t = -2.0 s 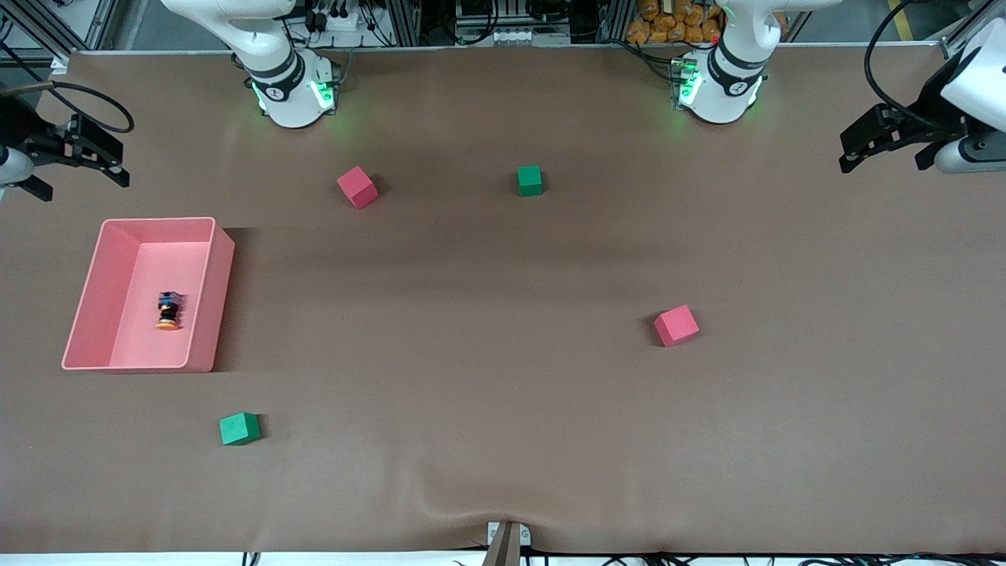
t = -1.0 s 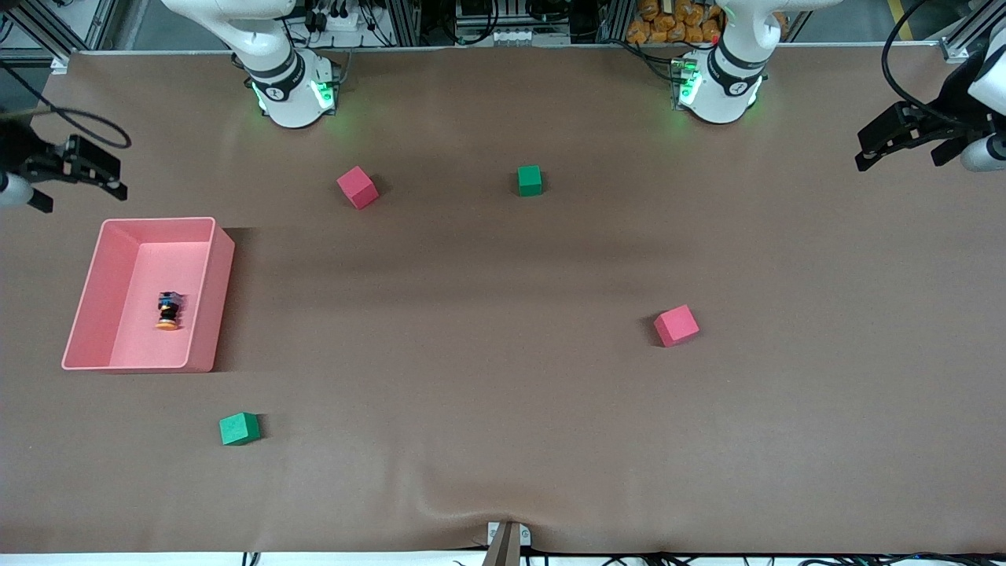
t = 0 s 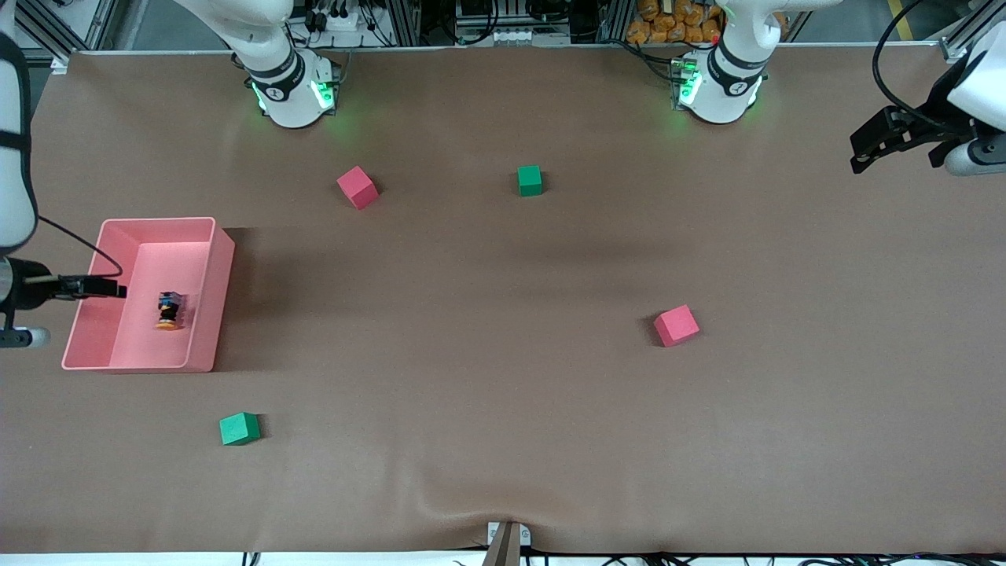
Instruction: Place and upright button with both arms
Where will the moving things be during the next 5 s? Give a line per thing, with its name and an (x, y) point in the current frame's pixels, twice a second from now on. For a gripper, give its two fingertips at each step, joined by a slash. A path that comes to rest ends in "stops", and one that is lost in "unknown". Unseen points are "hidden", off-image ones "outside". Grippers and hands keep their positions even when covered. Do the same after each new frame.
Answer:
black push button with orange cap: (168, 310) (168, 310) (168, 310) (168, 310) (164, 310) (151, 314) (128, 309) (232, 322) (371, 324) (490, 312) (530, 298)
robot's right gripper: (76, 294)/(122, 292) (111, 307)/(152, 306) (127, 310)/(166, 308) (143, 314)/(180, 312) (160, 313)/(176, 312) (148, 318)/(162, 317) (120, 310)/(135, 309) (231, 322)/(248, 323) (376, 333)/(393, 333) (497, 316)/(512, 316) (528, 297)/(542, 295)

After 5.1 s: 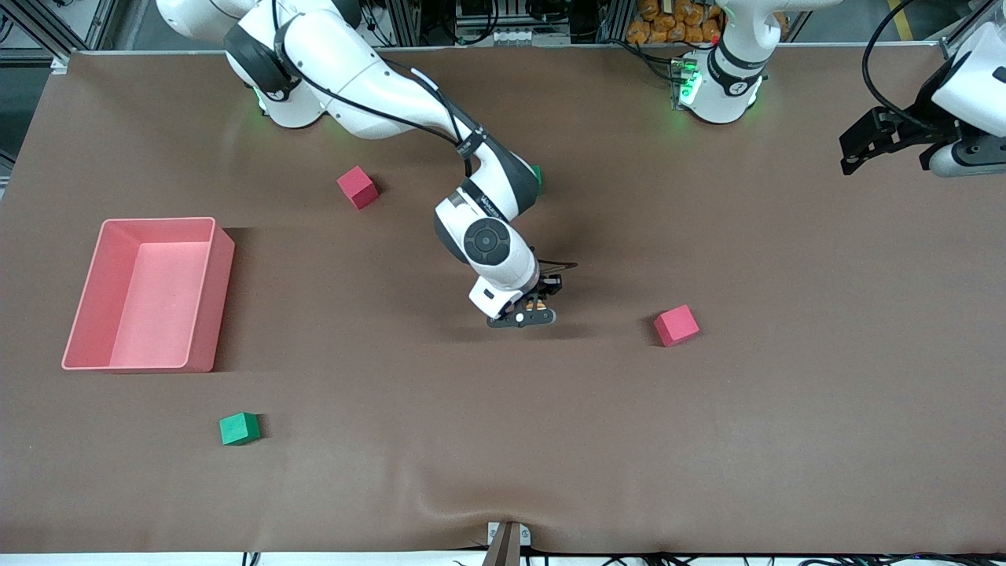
robot's left gripper: (847, 170)/(920, 164) (845, 169)/(918, 164) (841, 169)/(914, 164) (819, 169)/(888, 168) (679, 198)/(735, 206) (588, 210)/(635, 217) (534, 247)/(579, 247) (516, 273)/(558, 271) (514, 285)/(555, 283) (515, 294)/(553, 293) (515, 292)/(549, 292)
robot's right gripper: (530, 296)/(543, 295) (520, 302)/(546, 299) (501, 314)/(545, 310) (378, 353)/(424, 362) (214, 328)/(263, 345) (141, 282)/(196, 300) (107, 228)/(167, 239) (99, 214)/(161, 221) (74, 225)/(140, 229) stops

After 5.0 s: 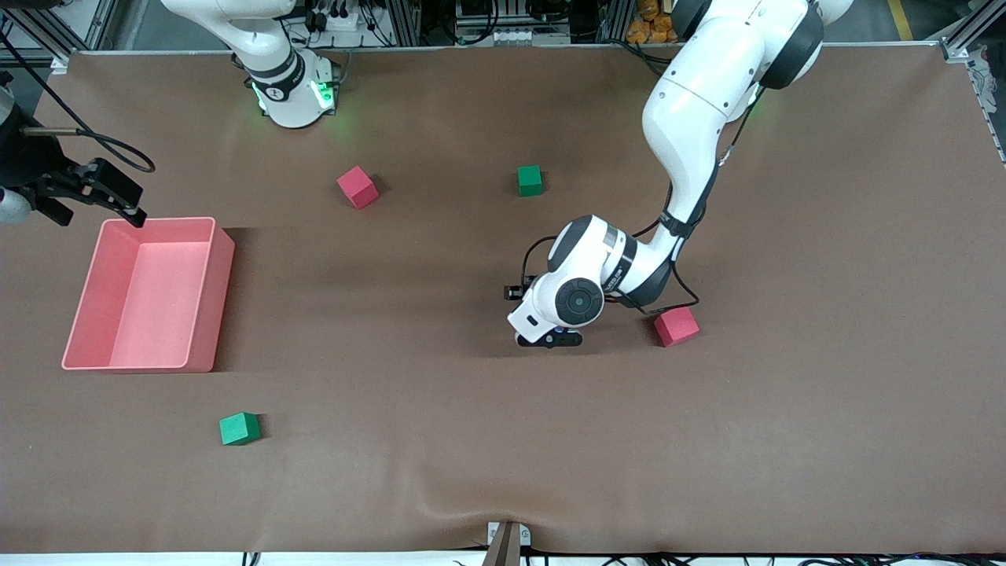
black push button with orange cap: hidden hidden hidden hidden hidden hidden (479, 318) (465, 318) (457, 314) (453, 309) (450, 309)
robot's left gripper: (515, 292)/(549, 292) (518, 288)/(546, 288) (522, 288)/(542, 288) (523, 288)/(537, 288) (515, 290)/(529, 290) (497, 303)/(512, 304) (469, 306)/(484, 306) (452, 307)/(468, 308) (448, 310)/(464, 309) stops

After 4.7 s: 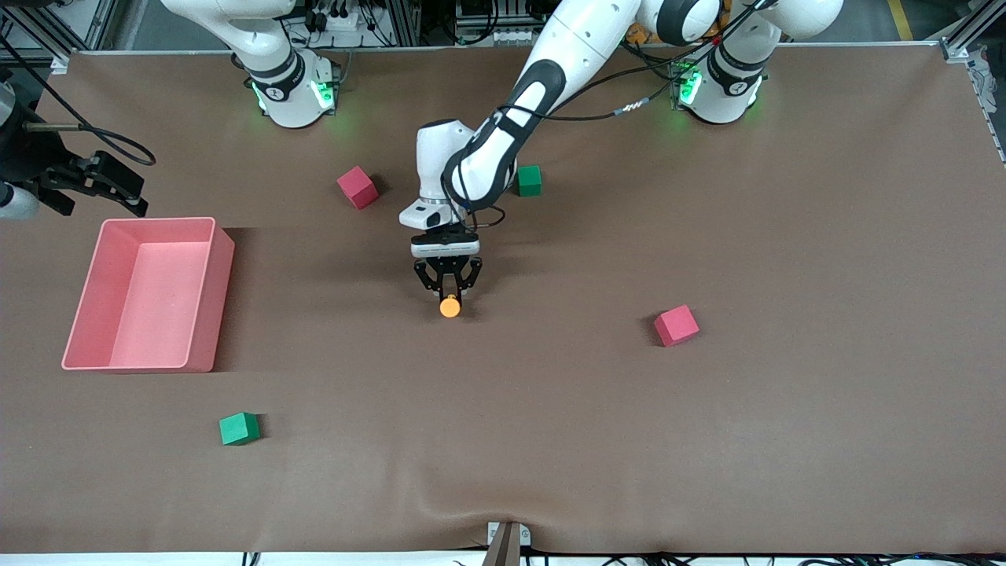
robot's left gripper: (443, 306)/(458, 305) (445, 312)/(460, 313) (442, 312)/(457, 313) (444, 312)/(459, 313) (424, 299)/(465, 301) (405, 263)/(445, 257) (416, 228)/(456, 213) (437, 216)/(484, 194) (530, 196)/(586, 172) (674, 183)/(743, 165) (790, 158)/(865, 155)

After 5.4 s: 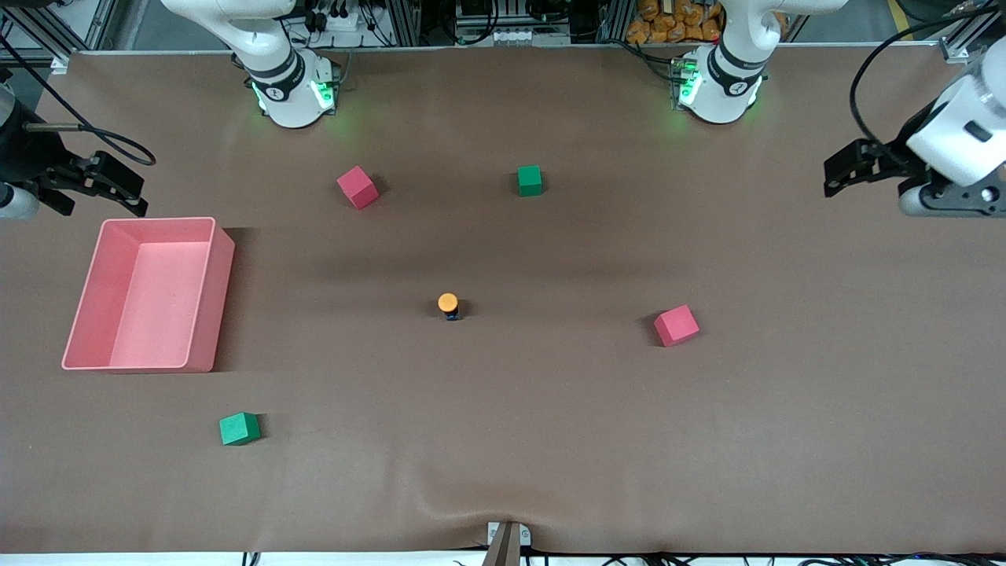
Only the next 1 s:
robot's left gripper: (828, 193)/(897, 194) (812, 191)/(876, 187) (841, 183)/(905, 175)

